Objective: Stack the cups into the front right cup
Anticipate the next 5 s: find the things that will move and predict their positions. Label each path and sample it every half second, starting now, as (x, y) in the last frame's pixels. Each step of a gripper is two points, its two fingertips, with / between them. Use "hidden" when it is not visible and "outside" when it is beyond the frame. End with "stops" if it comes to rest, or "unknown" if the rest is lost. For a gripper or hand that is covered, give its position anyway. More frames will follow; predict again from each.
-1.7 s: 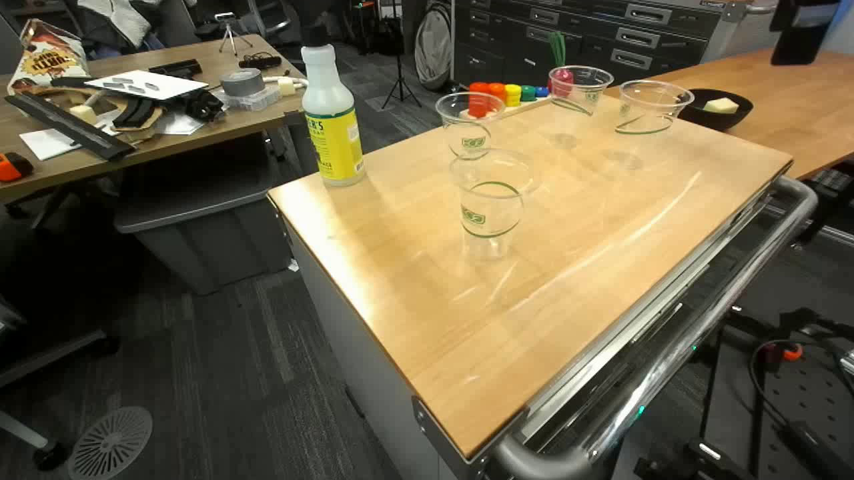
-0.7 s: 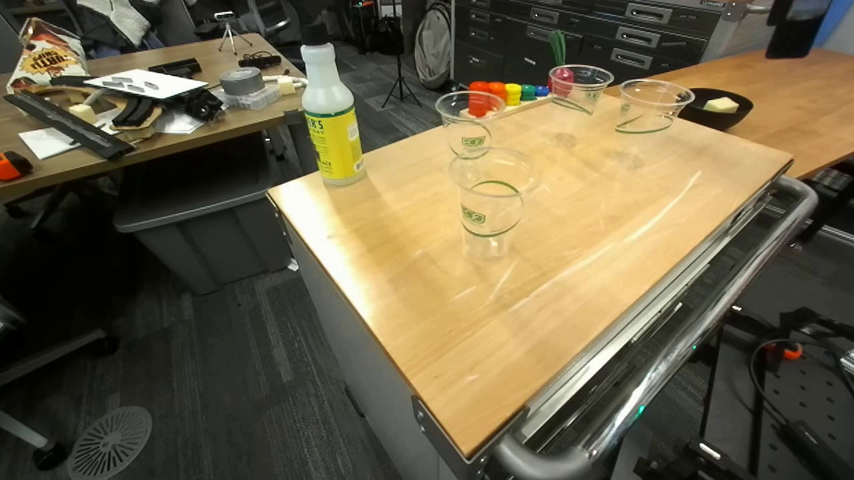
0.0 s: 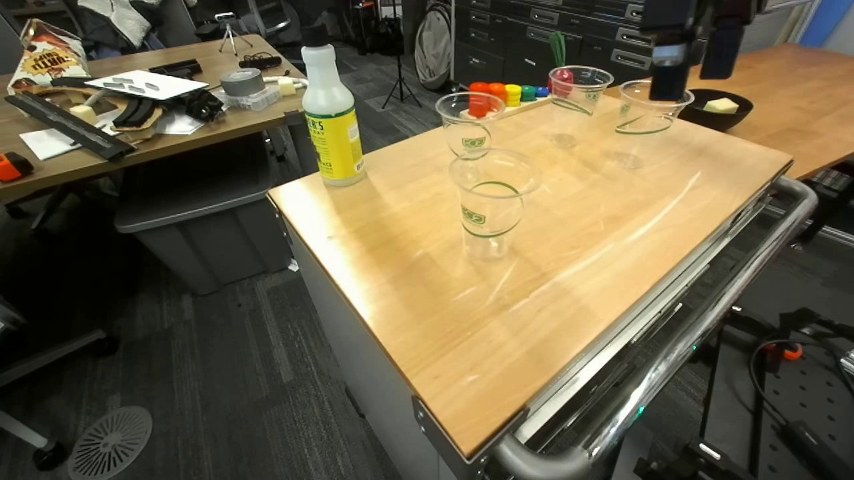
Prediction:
clear plastic cup with green stripe: (491, 204) (495, 205) (499, 206) (503, 206) (498, 200) (498, 153) (497, 65) (480, 47) (470, 52) (468, 71) (472, 103)
black two-finger robot gripper: (666, 99)/(715, 77) (621, 133)/(664, 115) (577, 168)/(613, 153) (535, 199)/(564, 187) (527, 183)/(537, 178) (527, 128)/(535, 124) (528, 22)/(536, 19) (507, 7)/(515, 5) (500, 24)/(507, 25) (494, 36)/(514, 39) (484, 37)/(533, 41)

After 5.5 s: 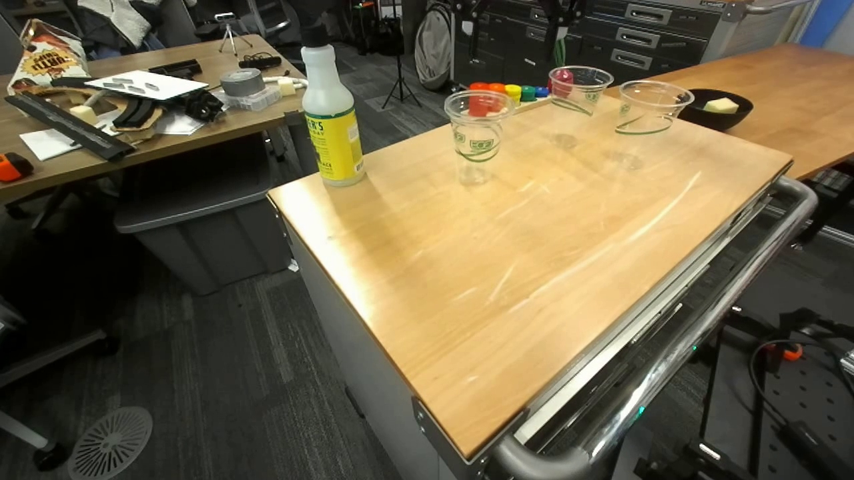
clear plastic cup with green stripe: (476, 133) (477, 133) (477, 132) (478, 131) (495, 107) (552, 36) (603, 2) (600, 9) (598, 16) (595, 30) (591, 53)
clear plastic cup with green stripe: (476, 137) (477, 137) (477, 137) (478, 136) (496, 112) (552, 41) (601, 5) (599, 13) (596, 21) (593, 36) (590, 58)
black two-finger robot gripper: (474, 37)/(550, 44) (484, 65)/(538, 70) (494, 93)/(526, 97) (504, 117)/(515, 120) (517, 83)/(524, 84) (560, 1)/(568, 3) outside outside outside outside (615, 47)/(623, 49)

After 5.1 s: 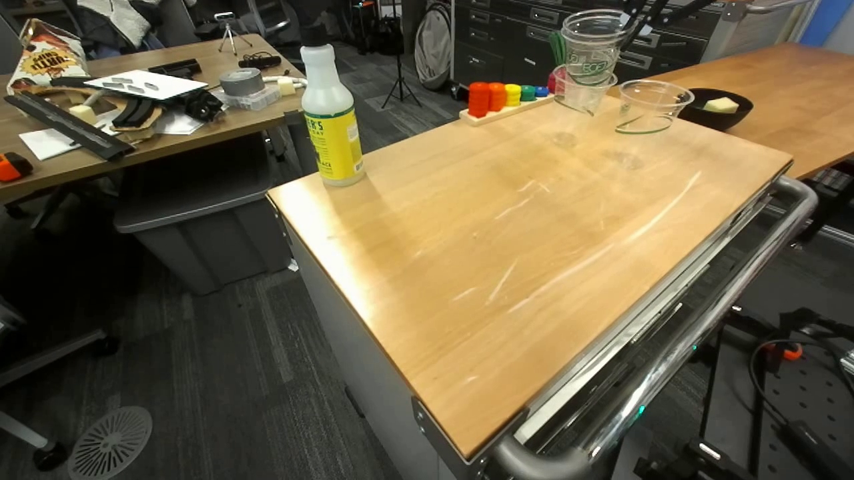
clear plastic cup with green stripe: (590, 59) (579, 99) stops
clear plastic cup with green stripe: (588, 64) (578, 103) stops
clear plastic cup with green stripe: (646, 121) (646, 121) (646, 121) (646, 121) (646, 121) (646, 121) (646, 121) (640, 120) (637, 119) (650, 119) (665, 116)
black two-finger robot gripper: (615, 47)/(623, 49) (612, 45)/(638, 60) (619, 40)/(675, 58) (639, 24)/(722, 43) (677, 12)/(775, 33) (688, 53)/(790, 72) (666, 84)/(753, 93) (662, 90)/(713, 98) (661, 96)/(680, 102) (676, 93)/(689, 97) (693, 88)/(701, 91)

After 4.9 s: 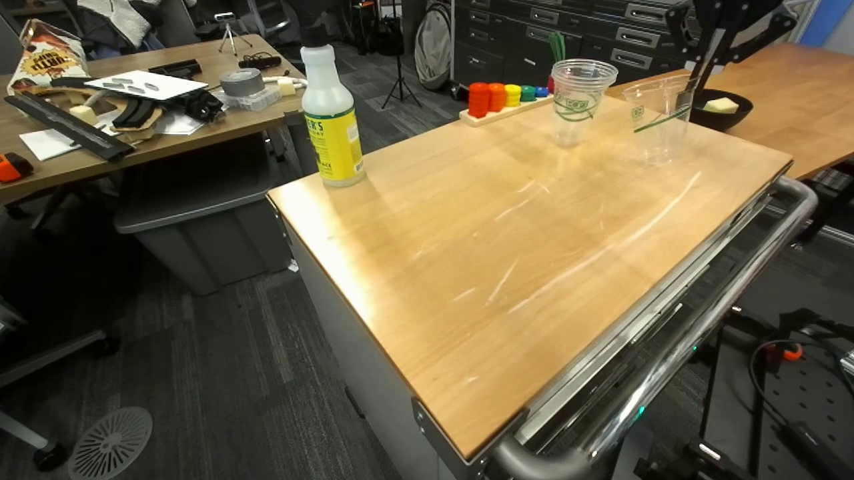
clear plastic cup with green stripe: (660, 119) (689, 93) (698, 56) hidden (571, 3) (577, 9) (596, 23) (603, 42) (601, 54) (592, 60) (581, 69)
black two-finger robot gripper: (689, 91)/(697, 93) (723, 62)/(732, 64) (742, 19)/(751, 21) outside outside outside outside (637, 12)/(645, 14) (630, 26)/(638, 28) (618, 33)/(626, 36) (613, 39)/(621, 41)

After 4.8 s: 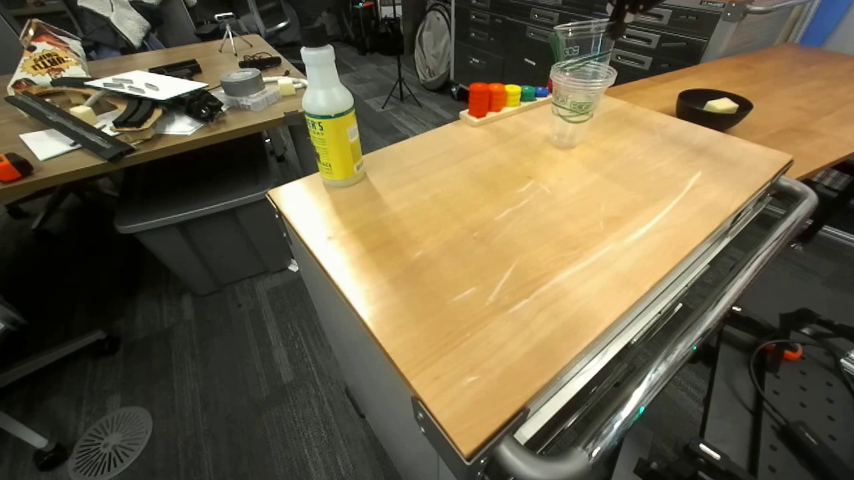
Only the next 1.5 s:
clear plastic cup with green stripe: (582, 64) (580, 76) (579, 89) (578, 97)
black two-finger robot gripper: (608, 37)/(617, 40) (621, 40)/(629, 42) (634, 43)/(641, 45) (642, 45)/(649, 47)

